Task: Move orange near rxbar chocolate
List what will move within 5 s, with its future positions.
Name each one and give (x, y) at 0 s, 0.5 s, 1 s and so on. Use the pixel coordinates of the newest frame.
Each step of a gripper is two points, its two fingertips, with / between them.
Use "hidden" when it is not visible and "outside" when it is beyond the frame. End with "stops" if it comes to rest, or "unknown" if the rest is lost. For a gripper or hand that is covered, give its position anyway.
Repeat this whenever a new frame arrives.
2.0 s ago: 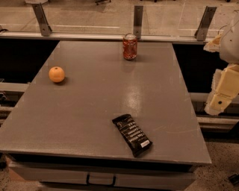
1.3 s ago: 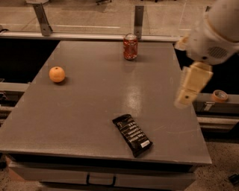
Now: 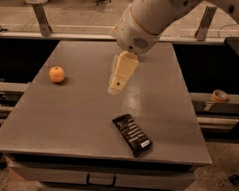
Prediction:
orange fruit: (57, 75) (57, 75) (57, 75) (57, 75) (57, 75) (57, 75) (57, 70) (58, 64) (63, 45) (68, 47) (78, 50)
robot gripper: (112, 93)/(113, 87) (84, 89)/(84, 83) (65, 88)/(66, 82) (57, 89)/(58, 81) (51, 90)/(52, 81) (49, 85)/(52, 75) (49, 78)/(52, 68) (51, 70)/(53, 61) (55, 53)/(58, 44) (60, 55)/(63, 46) (70, 57)/(72, 48)

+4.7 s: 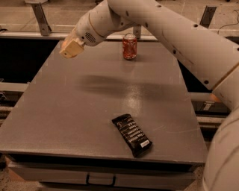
orange fruit: (70, 48) (82, 51) (95, 53) (107, 59) (121, 71) (124, 82) (124, 92) (121, 98) (119, 103) stops
robot gripper: (62, 56)/(65, 47) (74, 58)/(76, 49) (86, 60)/(88, 52) (98, 65)/(100, 57) (111, 77)/(114, 69) (114, 88)/(117, 79) (114, 98)/(117, 89) (111, 103)/(114, 95) (109, 108)/(112, 99) (110, 108)/(113, 99) (112, 107)/(113, 99)

